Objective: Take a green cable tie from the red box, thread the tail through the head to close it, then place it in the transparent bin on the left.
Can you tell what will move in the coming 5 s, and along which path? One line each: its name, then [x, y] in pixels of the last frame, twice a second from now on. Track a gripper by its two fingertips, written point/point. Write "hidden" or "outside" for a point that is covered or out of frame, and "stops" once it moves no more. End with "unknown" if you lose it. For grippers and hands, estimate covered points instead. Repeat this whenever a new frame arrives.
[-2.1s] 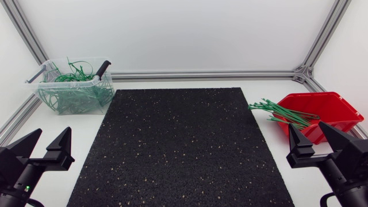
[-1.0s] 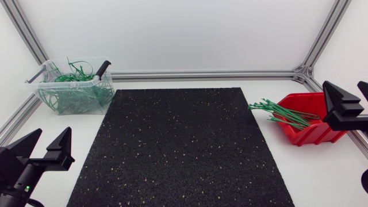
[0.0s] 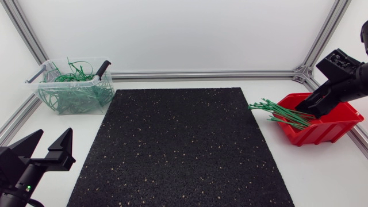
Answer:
green cable tie: [289, 122] [289, 122] [289, 122] [289, 122] [288, 123] [288, 124] [290, 123] [292, 122] [296, 115] [301, 96] [290, 90]
robot's right gripper: [293, 110]/[311, 96] [287, 119]/[295, 102] [282, 124]/[283, 111] [278, 123]/[279, 115] [275, 121]/[275, 118] [274, 123]/[274, 119] [276, 127]/[275, 123] [276, 125]/[276, 124] [281, 119]/[281, 119] [286, 84]/[286, 84] [286, 40]/[286, 40]

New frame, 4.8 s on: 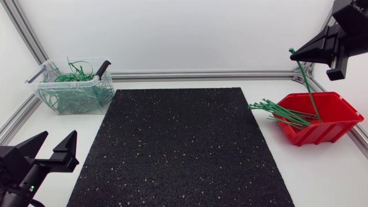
green cable tie: [306, 82] [265, 102] [225, 121] [191, 135] [183, 128] [177, 121] [180, 116] [184, 114] [180, 114] [175, 116] [173, 119]
robot's left gripper: [49, 132]/[80, 132] [49, 132]/[80, 132] [51, 132]/[81, 132] [51, 132]/[81, 132] [56, 140]/[86, 140] [56, 129]/[84, 129] [67, 122]/[95, 123] [81, 118]/[108, 118] [109, 108]/[139, 113] [142, 96]/[176, 104] [156, 94]/[189, 103]
robot's right gripper: [288, 59]/[288, 59] [253, 48]/[253, 48] [202, 69]/[202, 69] [152, 96]/[152, 96] [147, 60]/[147, 60] [162, 51]/[162, 51] [177, 35]/[177, 35] [193, 50]/[193, 50] [187, 60]/[187, 60] [182, 68]/[182, 68] [179, 70]/[179, 70]

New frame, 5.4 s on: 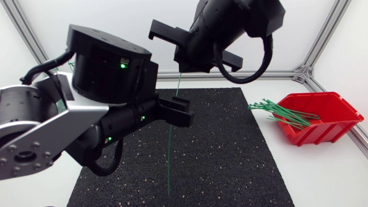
green cable tie: [171, 121] [167, 119] [164, 118] [160, 117] [149, 121] [142, 127] [140, 122] [141, 113] [149, 99] [153, 94] [153, 92]
robot's left gripper: [158, 95]/[186, 103] [170, 98]/[179, 101] [175, 101]/[176, 102] [174, 95]/[174, 95] [160, 104]/[161, 104] [156, 110]/[156, 110] [151, 107]/[152, 107] [157, 100]/[157, 100] [164, 75]/[164, 75] [166, 73]/[166, 73] [166, 72]/[166, 72]
robot's right gripper: [178, 71]/[178, 71] [179, 71]/[179, 71] [183, 70]/[183, 70] [183, 60]/[183, 60] [196, 45]/[199, 47] [199, 42]/[202, 44] [185, 80]/[192, 82] [164, 116]/[170, 110] [156, 122]/[161, 115] [148, 114]/[151, 110] [144, 113]/[146, 111]

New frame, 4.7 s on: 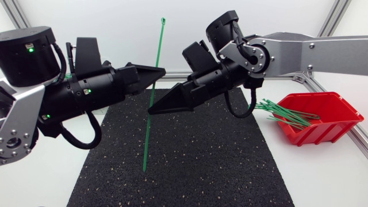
green cable tie: [153, 94] [153, 91] [154, 90] [164, 103] [171, 124] [171, 135] [170, 140] stops
robot's left gripper: [166, 74]/[166, 73] [166, 71]/[166, 71] [167, 79]/[170, 78] [150, 88]/[157, 89] [154, 98]/[160, 102] [157, 99]/[161, 103] [160, 97]/[163, 99] [162, 91]/[165, 92] stops
robot's right gripper: [145, 113]/[148, 110] [145, 112]/[145, 111] [146, 112]/[146, 112] [162, 129]/[162, 129] [172, 147]/[172, 147] [171, 160]/[171, 160] [171, 166]/[171, 166] stops

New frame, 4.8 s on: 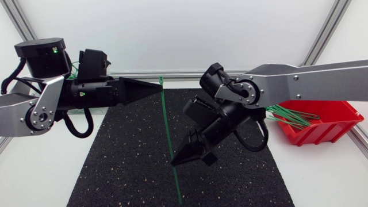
green cable tie: [170, 141] [170, 141] [165, 139] [160, 137] [155, 135] [153, 138] [151, 141] [151, 141] [149, 143] [148, 140] [146, 138]
robot's left gripper: [163, 91]/[163, 91] [165, 92]/[165, 92] [165, 91]/[165, 91] [161, 85]/[161, 85] [151, 80]/[151, 80] [148, 84]/[148, 84] [147, 85]/[147, 85] [147, 86]/[147, 86] [149, 88]/[149, 87] [149, 88]/[149, 88] [146, 83]/[146, 83]
robot's right gripper: [170, 166]/[170, 166] [170, 166]/[170, 166] [170, 166]/[170, 166] [173, 166]/[174, 160] [183, 161]/[189, 136] [182, 158]/[189, 129] [173, 142]/[179, 110] [170, 138]/[166, 109] [161, 138]/[149, 117] [158, 140]/[143, 124] [151, 162]/[136, 154]

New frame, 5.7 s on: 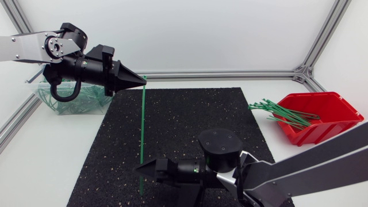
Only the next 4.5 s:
green cable tie: [142, 136] [142, 136] [142, 136] [144, 137] [155, 135] [166, 135] [175, 142] [177, 143] [175, 150] [173, 158]
robot's left gripper: [147, 85]/[147, 85] [147, 85]/[147, 85] [147, 85]/[147, 85] [147, 86]/[147, 86] [155, 102]/[155, 102] [162, 106]/[162, 106] [171, 115]/[171, 115] [176, 119]/[176, 119] [178, 122]/[178, 122] [174, 124]/[174, 124]
robot's right gripper: [144, 175]/[131, 170] [140, 174]/[135, 172] [139, 177]/[136, 177] [138, 176]/[138, 176] [136, 156]/[136, 156] [144, 160]/[144, 160] [156, 171]/[156, 171] [161, 166]/[161, 166] [159, 163]/[159, 163] [156, 161]/[156, 161]

